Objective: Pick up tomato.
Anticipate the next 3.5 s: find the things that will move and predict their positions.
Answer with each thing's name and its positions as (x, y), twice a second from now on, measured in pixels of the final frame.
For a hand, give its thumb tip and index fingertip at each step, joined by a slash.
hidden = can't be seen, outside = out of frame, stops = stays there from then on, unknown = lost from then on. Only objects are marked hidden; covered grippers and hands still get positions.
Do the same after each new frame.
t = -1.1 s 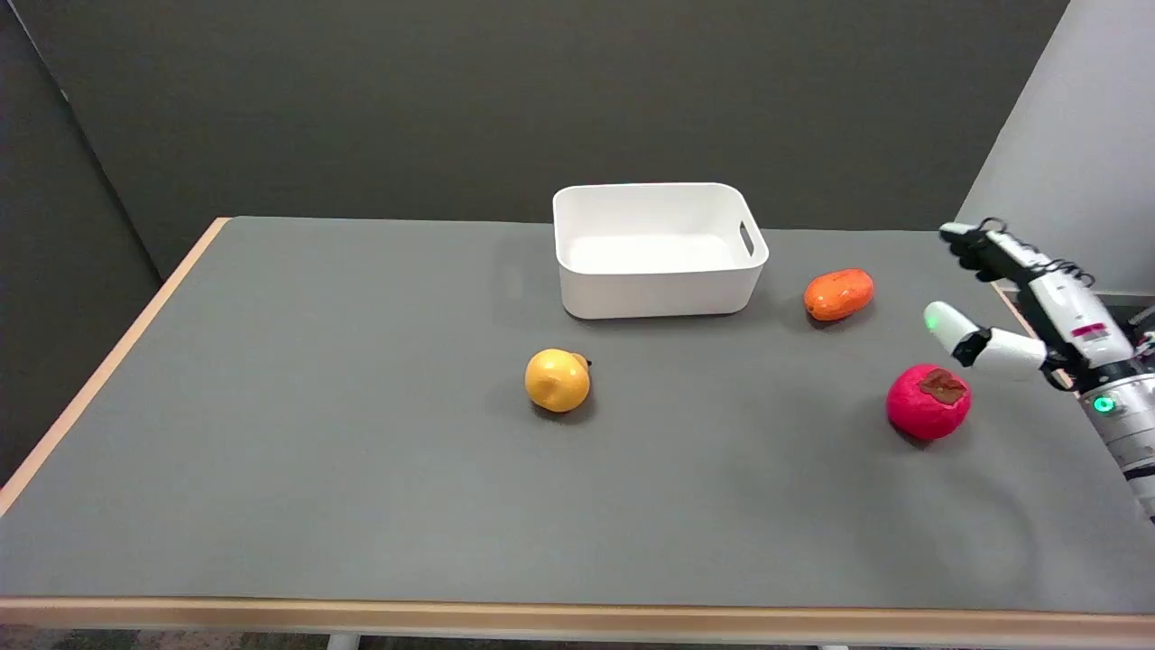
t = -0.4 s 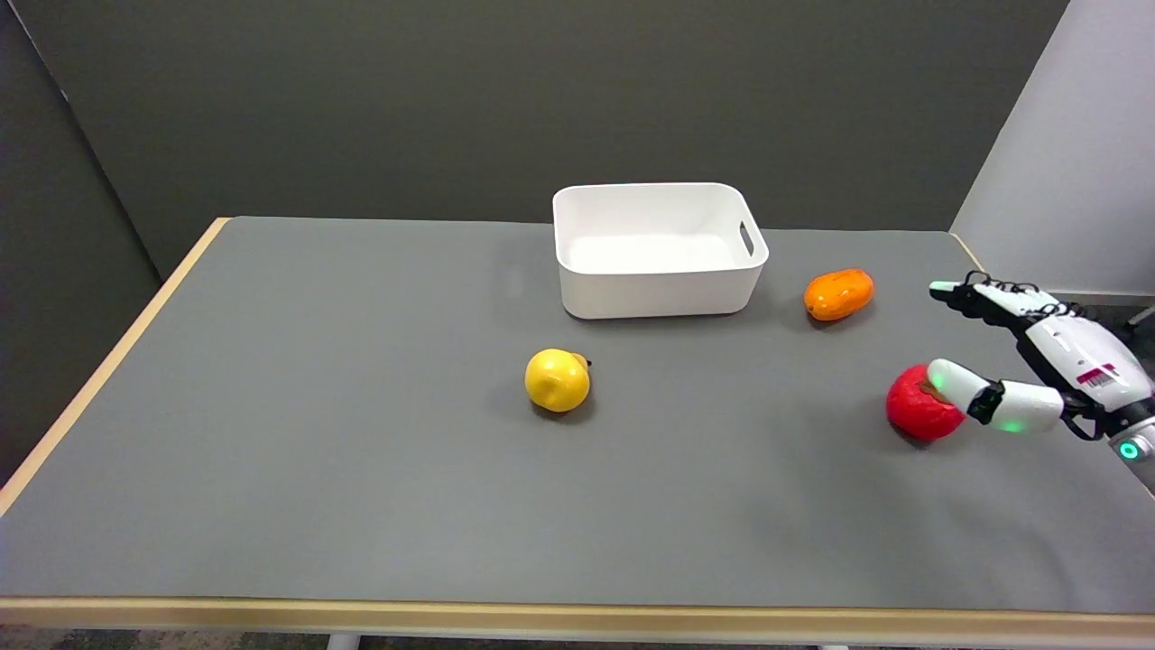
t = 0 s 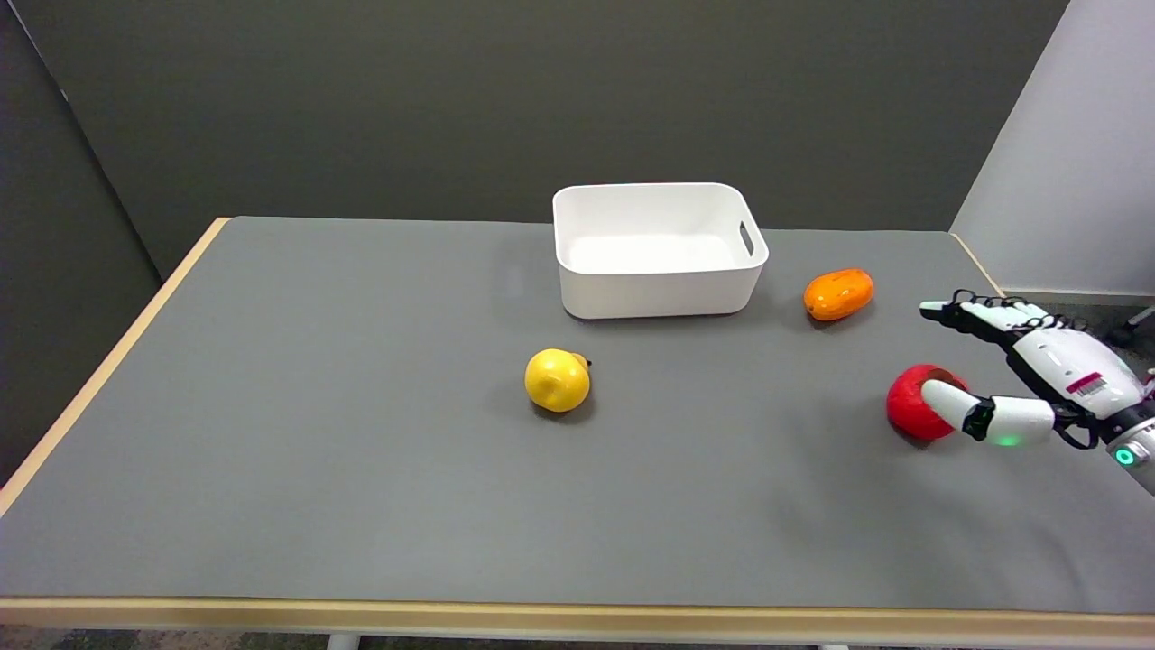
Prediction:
red tomato: (928, 403) (928, 403) (928, 403) (928, 403) (928, 404) (932, 409) (936, 406) (933, 370)
white five-fingered robot hand: (928, 388)/(922, 307) (908, 383)/(902, 303) (901, 394)/(896, 321) (893, 412)/(889, 342) (893, 427)/(885, 357) (902, 440)/(892, 373) (894, 444)/(908, 370) (888, 408)/(908, 334)

